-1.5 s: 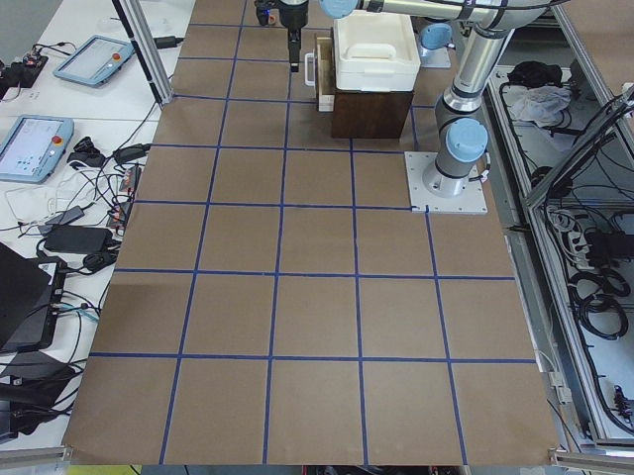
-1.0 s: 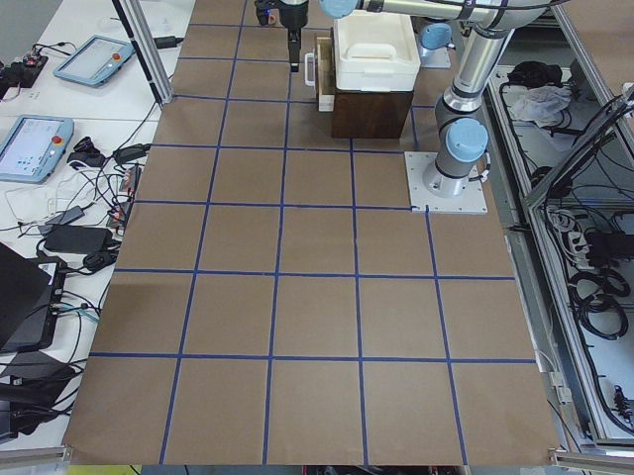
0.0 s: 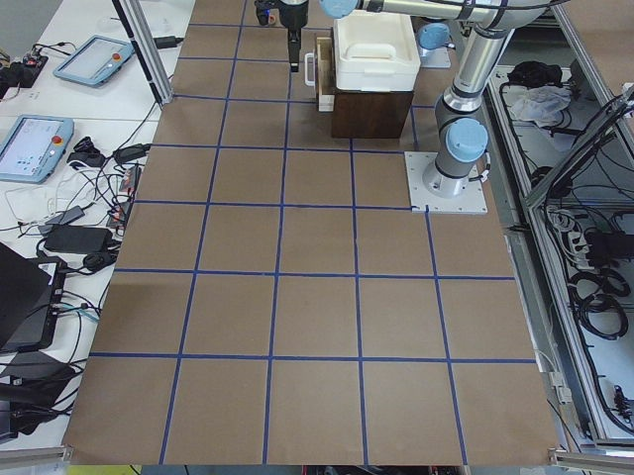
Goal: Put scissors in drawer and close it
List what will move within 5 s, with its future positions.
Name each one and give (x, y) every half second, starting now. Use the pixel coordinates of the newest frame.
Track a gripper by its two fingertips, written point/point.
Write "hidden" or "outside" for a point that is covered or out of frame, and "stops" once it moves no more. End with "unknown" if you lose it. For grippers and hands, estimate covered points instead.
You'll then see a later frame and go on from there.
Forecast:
robot's left gripper: (296, 73)/(296, 53) (293, 73)/(294, 54) (283, 80)/(283, 60) (292, 98)/(284, 78) (299, 92)/(280, 80) (305, 77)/(282, 71) (301, 67)/(277, 65) (311, 71)/(289, 72) (312, 72)/(290, 74) (297, 67)/(274, 66) (283, 62)/(260, 57)
robot's right gripper: outside outside outside outside outside outside (279, 3)/(260, 1) (275, 5)/(256, 4) (273, 10)/(256, 10) (275, 13)/(257, 13) (276, 15)/(259, 15)

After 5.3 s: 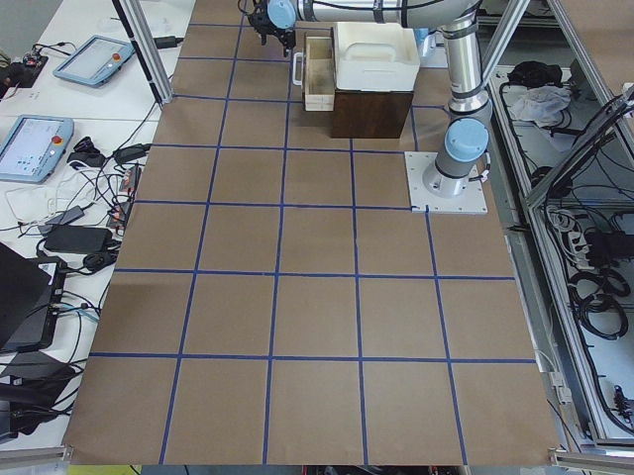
wooden drawer with white handle: (328, 74) (328, 74) (328, 74) (325, 74) (321, 74) (316, 74) (313, 74) (308, 74) stops
robot's left gripper: (285, 58)/(264, 48) (294, 63)/(286, 47) (312, 72)/(311, 56) (311, 78)/(310, 63) (296, 71)/(294, 55) (297, 69)/(295, 53) (299, 78)/(297, 63) (290, 76)/(288, 60) (285, 62)/(284, 45) (281, 53)/(282, 34) (289, 56)/(290, 36)
robot's right gripper: (276, 15)/(260, 16) (272, 15)/(266, 16) (271, 8)/(265, 8) outside outside outside outside outside outside outside (287, 8)/(279, 8)

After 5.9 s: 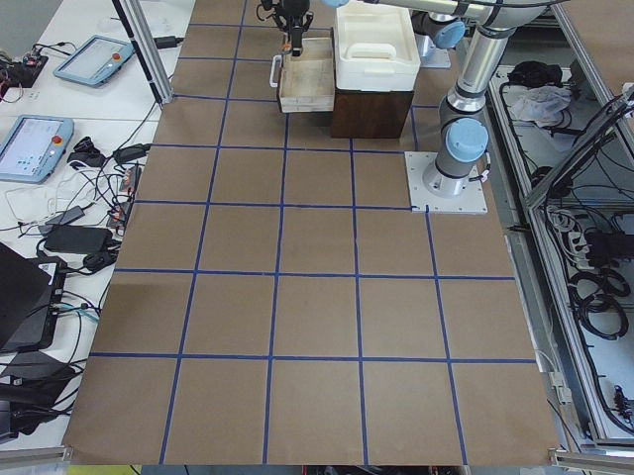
orange-handled scissors: (288, 44) (292, 56) (296, 69) (299, 78) stops
robot's left gripper: (296, 57)/(295, 36) (298, 58)/(296, 38) (297, 62)/(295, 42) (298, 64)/(296, 43) (299, 65)/(297, 45) (299, 66)/(297, 46) (298, 66)/(297, 46) (297, 64)/(296, 44) (289, 63)/(289, 43) (281, 62)/(281, 42) (269, 69)/(270, 51)
robot's right gripper: (299, 42)/(291, 42) (305, 58)/(296, 57) (309, 64)/(301, 64) (311, 62)/(293, 61) (301, 39)/(279, 32) (285, 9)/outside (286, 1)/outside outside outside outside outside

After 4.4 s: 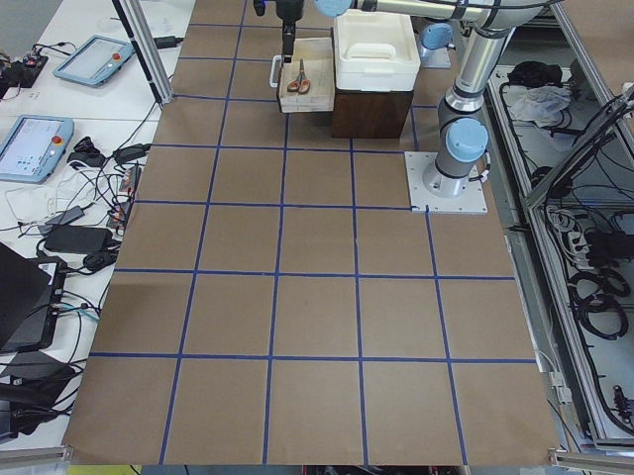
orange-handled scissors: (299, 79) (299, 79) (299, 79) (299, 79) (299, 79) (300, 79) (300, 79) (309, 79) (326, 79) hidden hidden
wooden drawer with white handle: (306, 74) (306, 74) (306, 74) (306, 74) (306, 74) (306, 74) (307, 74) (316, 74) (333, 74) (343, 74) (352, 73)
robot's left gripper: (284, 63)/(284, 43) (273, 65)/(274, 46) (260, 71)/(262, 54) (257, 79)/(259, 64) (259, 89)/(262, 75) (266, 92)/(269, 78) (273, 89)/(275, 75) (281, 87)/(283, 73) (293, 88)/(295, 74) (310, 89)/(312, 75) (320, 87)/(322, 74)

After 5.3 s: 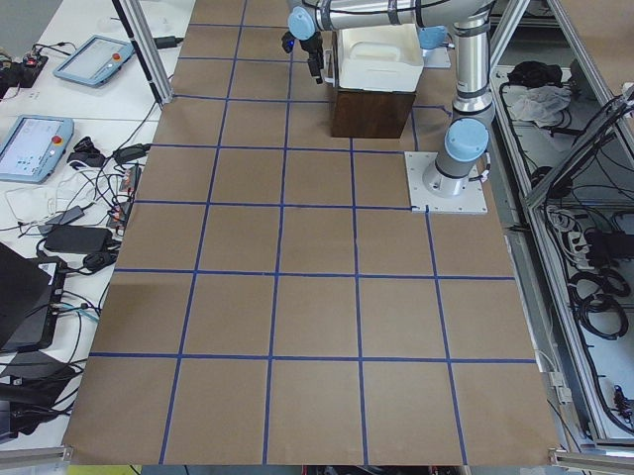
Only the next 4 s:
robot's left gripper: (321, 85)/(323, 71) (301, 72)/(302, 57) (296, 46)/(297, 29) (316, 34)/(315, 17) (319, 47)/(318, 28) (313, 57)/(314, 37) (307, 63)/(307, 43) (296, 63)/(296, 43) (296, 63)/(297, 43)

